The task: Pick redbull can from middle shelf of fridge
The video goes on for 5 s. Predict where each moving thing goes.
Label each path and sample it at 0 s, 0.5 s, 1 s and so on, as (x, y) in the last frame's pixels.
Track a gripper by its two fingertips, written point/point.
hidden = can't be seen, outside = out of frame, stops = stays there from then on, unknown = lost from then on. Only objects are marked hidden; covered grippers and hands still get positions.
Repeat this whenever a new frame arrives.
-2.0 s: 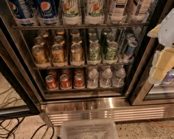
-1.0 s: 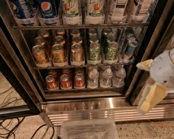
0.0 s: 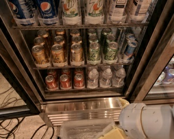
robot gripper with yellow fingers: (94, 138)/(119, 98) (83, 134)/(114, 98) (83, 130)/(115, 96) (86, 115)/(121, 85) (89, 100)/(127, 75) (92, 90)/(132, 66) (93, 89)/(135, 60) (97, 84)/(140, 59) (97, 80)/(138, 57) (96, 76)/(134, 56) (94, 71)/(130, 55)

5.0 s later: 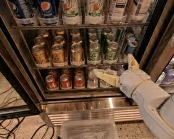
robot gripper with yellow fingers: (94, 71)/(130, 55) (93, 75)/(134, 56) (90, 70)/(132, 51) (88, 66)/(130, 48) (94, 69)/(130, 57) (104, 70)/(139, 61) (114, 66)/(141, 62) (118, 64)/(132, 62) (115, 64)/(130, 63) (114, 62)/(128, 61) (114, 61)/(129, 60)

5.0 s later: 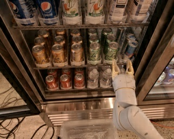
robot gripper with yellow fingers: (114, 61)/(129, 60) (116, 59)/(132, 60) (115, 59)/(136, 60) (117, 57)/(135, 58) (123, 55)/(131, 55) (121, 54)/(134, 55) (120, 53)/(137, 54) (121, 53)/(136, 53) (121, 52)/(137, 53) (121, 51)/(138, 52) (122, 50)/(138, 51)

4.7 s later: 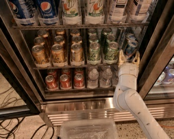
blue and silver Red Bull can: (130, 50) (130, 50) (130, 50) (129, 49) (129, 47) (128, 47) (131, 47) (134, 48) (133, 48) (149, 54) (164, 61)
blue and silver Red Bull can: (127, 44) (127, 44) (127, 43) (127, 42) (127, 41) (127, 41) (127, 42) (128, 45) (129, 48) (130, 50) (130, 50)
blue and silver Red Bull can: (120, 35) (120, 35) (120, 35) (120, 35) (120, 35) (120, 35) (121, 36) (122, 38) (123, 42) (124, 43) (124, 43)
robot gripper with yellow fingers: (121, 50)/(138, 52) (122, 49)/(138, 51) (123, 49)/(137, 50) (122, 47)/(136, 48) (120, 46)/(136, 46) (120, 46)/(135, 46) (124, 45)/(138, 46) (126, 44)/(142, 45) (126, 44)/(142, 44) (140, 52)/(158, 50) (154, 58)/(173, 55)

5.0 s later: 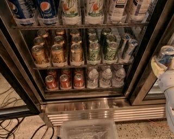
blue and silver Red Bull can: (164, 61) (164, 67) (164, 73) (162, 74) (159, 74) (159, 74) (158, 75) (157, 75) (151, 76) (134, 82) (124, 87)
robot gripper with yellow fingers: (154, 58)/(173, 55) (154, 65)/(173, 61) (154, 71)/(173, 67) (151, 73)/(170, 67) (148, 74)/(166, 68) (148, 75)/(165, 68) (147, 76)/(162, 68) (145, 77)/(161, 68) (141, 79)/(155, 69) (124, 88)/(136, 74) (115, 94)/(123, 79)

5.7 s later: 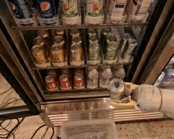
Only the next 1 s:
blue and silver Red Bull can: (117, 93) (115, 92) (114, 90)
robot gripper with yellow fingers: (107, 101)/(110, 86) (105, 100)/(107, 85) (103, 99)/(104, 85)

